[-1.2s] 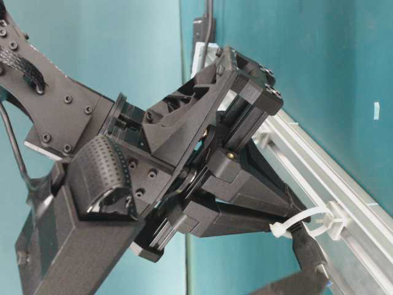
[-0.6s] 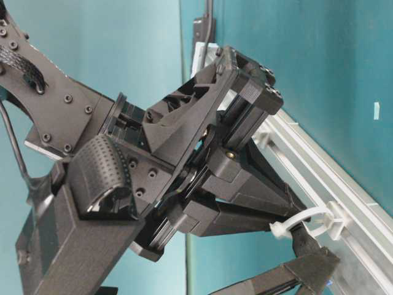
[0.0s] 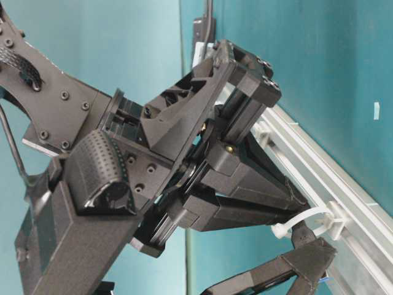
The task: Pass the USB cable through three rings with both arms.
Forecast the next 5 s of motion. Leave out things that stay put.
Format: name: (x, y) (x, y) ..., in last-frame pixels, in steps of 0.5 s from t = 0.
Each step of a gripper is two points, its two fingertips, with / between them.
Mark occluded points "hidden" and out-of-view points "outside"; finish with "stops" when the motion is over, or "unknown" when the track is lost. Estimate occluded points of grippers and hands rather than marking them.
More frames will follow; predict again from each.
black USB cable: (249, 152) (249, 152) (249, 153) (247, 152) (244, 149) (244, 144) (245, 146) (245, 148) (245, 149) (245, 149) (248, 149)
left gripper: (308, 207)/(295, 219) (308, 207)/(295, 219) (318, 196)/(280, 228) (291, 175)/(243, 212) (235, 153)/(196, 176) (173, 172)/(143, 181) (153, 174)/(132, 171) (148, 172)/(142, 170) (145, 175)/(141, 171) (143, 177)/(140, 173) (143, 179)/(140, 175)

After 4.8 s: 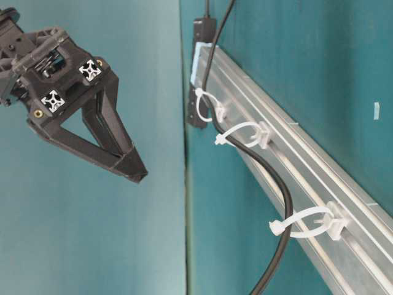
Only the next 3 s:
black USB cable: (245, 149) (254, 151) stops
left gripper: (143, 178)/(140, 174) (142, 181)/(139, 176) (107, 186)/(104, 182) (55, 184)/(53, 180) outside outside outside

